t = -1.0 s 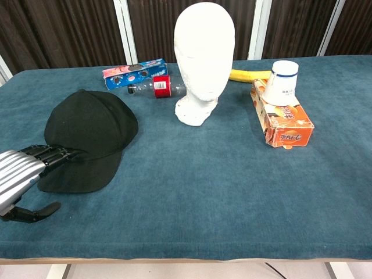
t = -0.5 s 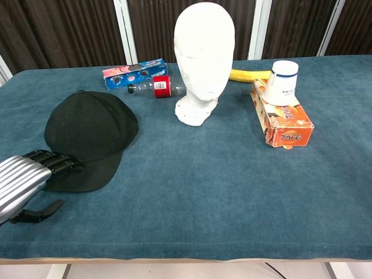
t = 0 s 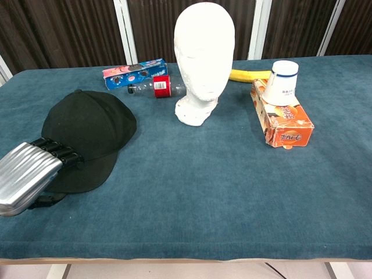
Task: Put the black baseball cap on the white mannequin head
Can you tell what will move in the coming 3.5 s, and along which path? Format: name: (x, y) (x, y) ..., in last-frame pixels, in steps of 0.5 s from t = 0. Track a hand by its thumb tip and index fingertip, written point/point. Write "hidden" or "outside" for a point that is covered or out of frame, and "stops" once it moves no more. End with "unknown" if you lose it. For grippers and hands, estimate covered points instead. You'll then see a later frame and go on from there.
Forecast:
black baseball cap: (86, 139) (88, 122) (70, 77) (77, 14) (140, 1) (192, 2) (210, 14) (213, 28)
five-fingered robot hand: (69, 189)/(81, 167) (69, 160)/(73, 144) (41, 93)/(35, 71) outside outside (189, 9)/(201, 0) (191, 27)/(206, 10) (186, 54)/(221, 12)

